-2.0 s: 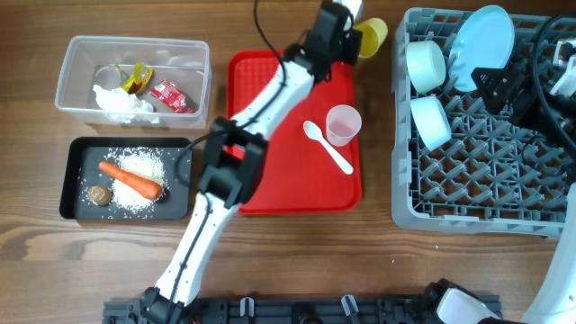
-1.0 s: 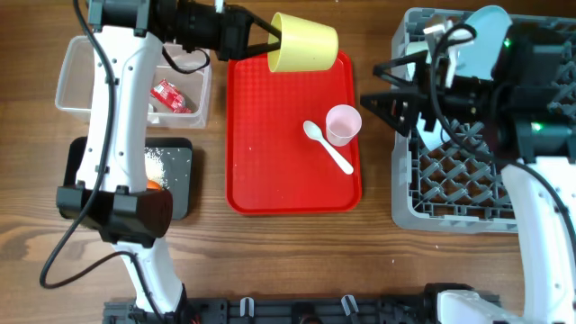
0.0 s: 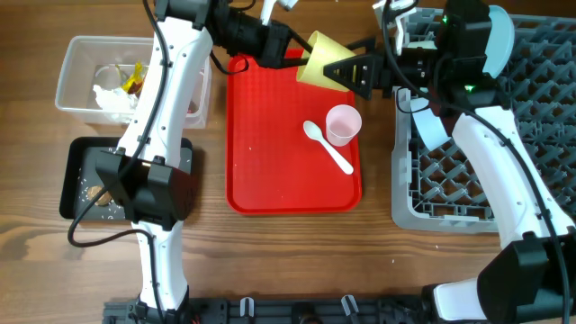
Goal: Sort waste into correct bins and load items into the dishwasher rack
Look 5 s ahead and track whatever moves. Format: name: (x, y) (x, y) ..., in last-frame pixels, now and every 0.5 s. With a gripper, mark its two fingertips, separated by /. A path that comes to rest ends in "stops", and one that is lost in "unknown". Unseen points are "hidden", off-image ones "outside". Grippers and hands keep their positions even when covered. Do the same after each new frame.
yellow cup: (328, 63) (334, 52) (339, 42) (338, 34) (342, 40) (342, 40) (359, 37) (396, 36) (437, 66) (490, 126) (492, 147)
robot's left gripper: (319, 58)/(319, 58) (325, 44)/(325, 44) (327, 38)/(327, 38) (326, 36)/(326, 36) (328, 39)/(328, 39) (328, 40)/(328, 40) (325, 36)/(330, 45) (306, 35)/(327, 49) (293, 33)/(320, 49) stops
robot's right gripper: (325, 71)/(329, 58) (324, 72)/(330, 58) (324, 61)/(325, 43) (327, 61)/(325, 47) (336, 55)/(336, 34) (337, 54)/(336, 35) (357, 49)/(356, 31) (385, 39)/(396, 36) (460, 64)/(485, 72) (501, 119)/(528, 138) (487, 136)/(514, 155)

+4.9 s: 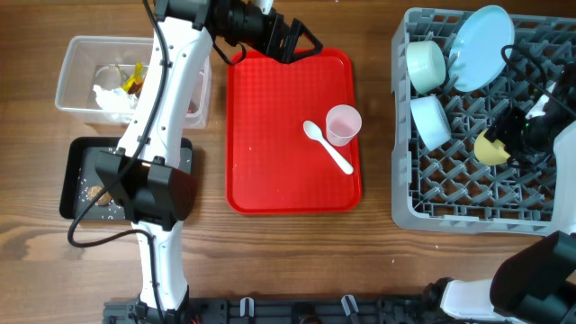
pink cup: (343, 125) (343, 125) (343, 125) (343, 125) (341, 124) (325, 99) (305, 64) (305, 53) (310, 46) (314, 41) (333, 45)
robot's left gripper: (293, 33)/(320, 49) (293, 33)/(320, 49) (293, 33)/(320, 49) (300, 52)/(328, 66) (307, 102)/(331, 113) (323, 120)/(323, 121) (303, 76)/(303, 76) (316, 51)/(316, 51) (322, 51)/(322, 51) (322, 53)/(323, 47) (318, 60)/(323, 53)
robot's right gripper: (489, 136)/(515, 154) (483, 133)/(514, 155) (456, 88)/(495, 104) (431, 89)/(478, 98) (432, 87)/(478, 97) (432, 87)/(478, 97) (405, 85)/(440, 95) (360, 61)/(377, 52) (319, 51)/(332, 44) (320, 51)/(328, 46) (337, 49)/(348, 46)

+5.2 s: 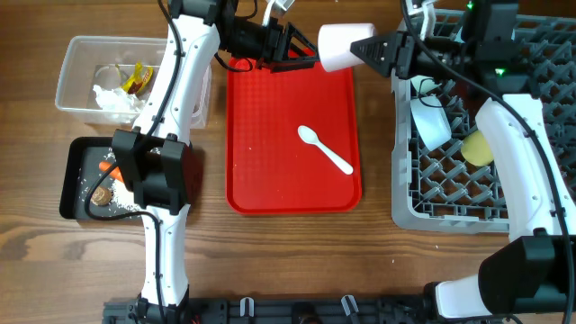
pink cup: (347, 47) (364, 51) (477, 104) (510, 151) (501, 179) (489, 183) stops
white plastic spoon: (325, 149) (325, 149) (325, 149) (325, 149) (325, 149) (325, 149) (325, 149) (325, 149) (325, 149) (325, 149) (393, 149)
robot's left gripper: (315, 63)/(322, 57) (294, 73)/(309, 71) (278, 75)/(298, 75) (273, 73)/(296, 75) (272, 72)/(295, 74) (271, 72)/(295, 74) (267, 71)/(295, 73) (205, 71)/(239, 60) stops
robot's right gripper: (353, 48)/(365, 46) (368, 52)/(388, 54) (492, 93)/(520, 108) (527, 141)/(557, 164) (500, 168)/(526, 190) (487, 166)/(518, 192) (469, 125)/(513, 152) (329, 114)/(369, 110) (312, 143)/(332, 137) (317, 141)/(321, 140) (329, 145)/(330, 145)

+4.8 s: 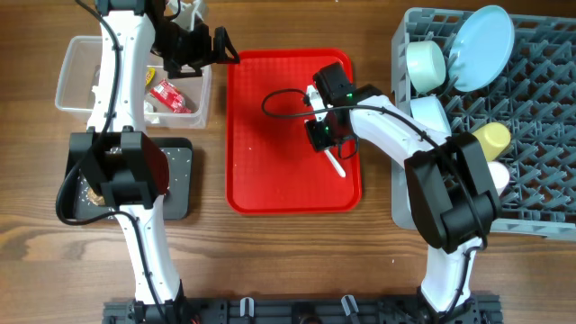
white plastic spoon: (326, 149) (494, 147) hidden hidden hidden hidden hidden hidden hidden hidden hidden
robot's left gripper: (204, 73)/(239, 61) (204, 73)/(239, 61) (204, 73)/(238, 61) (204, 73)/(239, 61) (204, 73)/(239, 61) (204, 73)/(239, 61) (204, 73)/(238, 61) (204, 73)/(238, 61) (204, 73)/(238, 61) (204, 73)/(239, 61) (229, 43)/(279, 62)
robot's right gripper: (318, 142)/(319, 142) (513, 72)/(514, 72) (560, 187)/(560, 189) (559, 169)/(561, 217) (456, 105)/(497, 110) (418, 135)/(470, 125) (394, 171)/(443, 158) (393, 173)/(441, 162) (403, 169)/(455, 160) stops

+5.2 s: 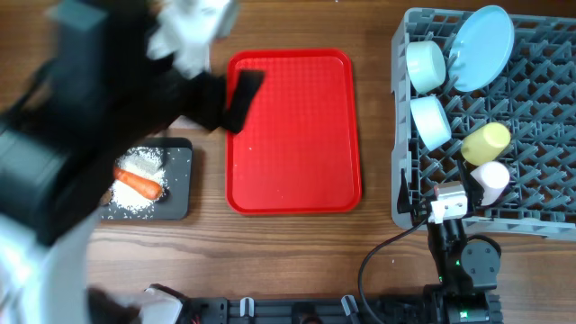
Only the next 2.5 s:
robot's left gripper: (200, 41)/(263, 74) (72, 59)/(163, 88) (159, 131)/(215, 152) (167, 158)/(218, 176) (143, 167)/(193, 168) (145, 172)/(194, 172)

